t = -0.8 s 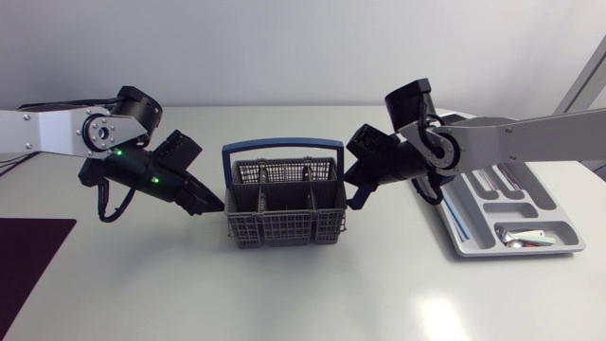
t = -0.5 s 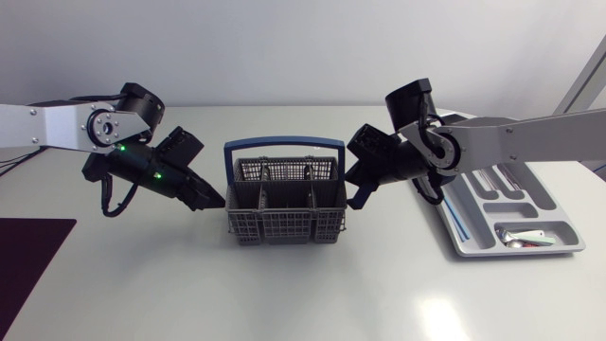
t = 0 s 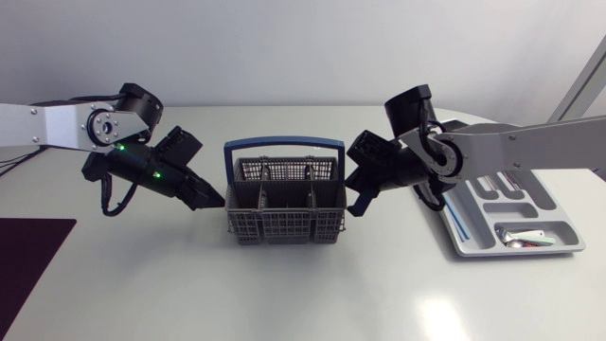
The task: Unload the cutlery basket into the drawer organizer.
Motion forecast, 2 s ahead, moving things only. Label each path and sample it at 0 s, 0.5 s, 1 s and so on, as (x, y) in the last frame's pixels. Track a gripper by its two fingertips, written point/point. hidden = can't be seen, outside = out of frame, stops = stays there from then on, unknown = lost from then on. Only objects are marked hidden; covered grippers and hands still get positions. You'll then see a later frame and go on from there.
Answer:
robot's left gripper: (221, 198)/(228, 204) (196, 166)/(216, 182) (155, 162)/(185, 181) (113, 148)/(157, 171) (82, 167)/(135, 182)
robot's right gripper: (343, 187)/(344, 186) (373, 180)/(393, 157) (433, 161)/(473, 132) (473, 173)/(531, 145) (477, 198)/(536, 185)

